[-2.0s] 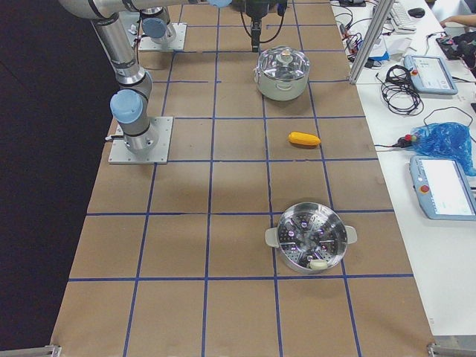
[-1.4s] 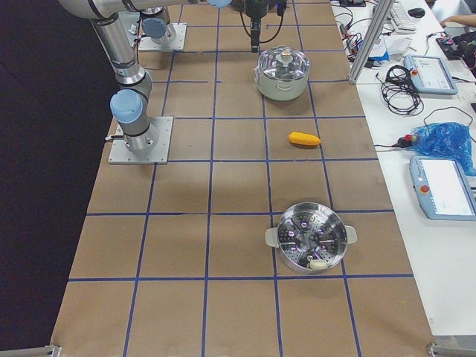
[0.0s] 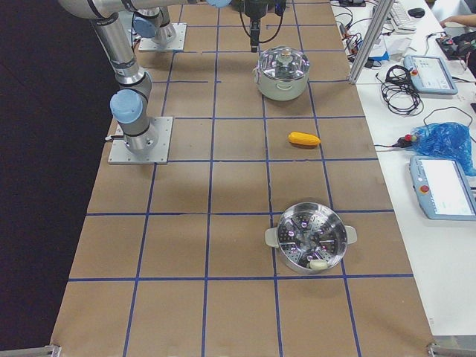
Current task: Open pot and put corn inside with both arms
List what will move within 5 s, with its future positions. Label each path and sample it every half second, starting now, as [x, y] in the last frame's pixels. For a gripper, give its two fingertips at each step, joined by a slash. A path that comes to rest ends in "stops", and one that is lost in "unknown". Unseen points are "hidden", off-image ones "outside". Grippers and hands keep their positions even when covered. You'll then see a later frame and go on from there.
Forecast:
glass pot lid: [283, 62] [283, 62] [283, 62] [283, 62] [285, 50] [288, 30] [291, 10] [282, 25] [282, 32] [282, 36] [282, 36]
robot's left gripper: [283, 21]/[285, 30] [286, 39]/[289, 48] [285, 48]/[288, 57] [285, 51]/[288, 60] [287, 52]/[289, 57] [292, 23]/[293, 28] [292, 4]/[293, 8] [286, 18]/[286, 22] [285, 26]/[286, 31] [286, 19]/[287, 26] outside/[277, 5]

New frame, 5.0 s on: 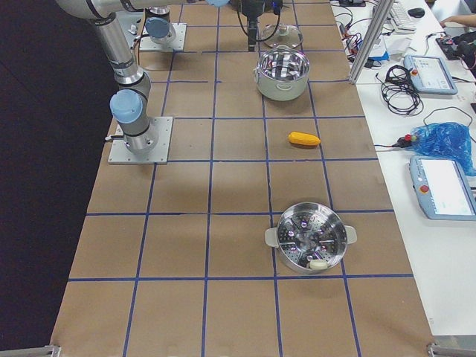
yellow corn cob: [304, 139] [304, 139] [304, 139] [304, 139] [304, 139] [304, 139] [304, 139] [301, 117] [297, 87] [293, 61] [291, 67]
robot's left gripper: outside/[277, 5] outside outside outside outside outside outside stops
robot's right gripper: [252, 35]/[252, 51] [253, 35]/[252, 50] [255, 38]/[254, 53] [265, 54]/[262, 70] [284, 81]/[282, 98] [299, 114]/[298, 130] [298, 129]/[298, 144] [300, 134]/[300, 141] [299, 88]/[300, 94] [287, 61]/[288, 67] [284, 73]/[286, 79]

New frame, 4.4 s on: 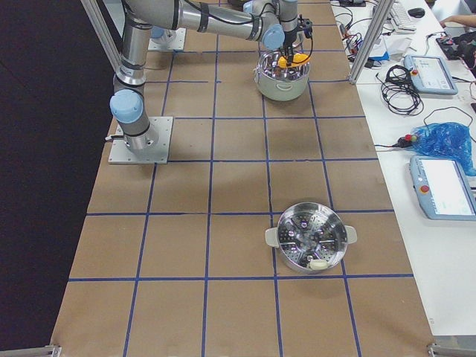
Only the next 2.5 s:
yellow corn cob: [293, 60] [291, 66] [289, 71] stops
robot's right gripper: [288, 61]/[289, 66] [285, 72]/[286, 77] [283, 71]/[285, 80] [280, 46]/[282, 59] [259, 35]/[260, 49] [250, 36]/[251, 49]

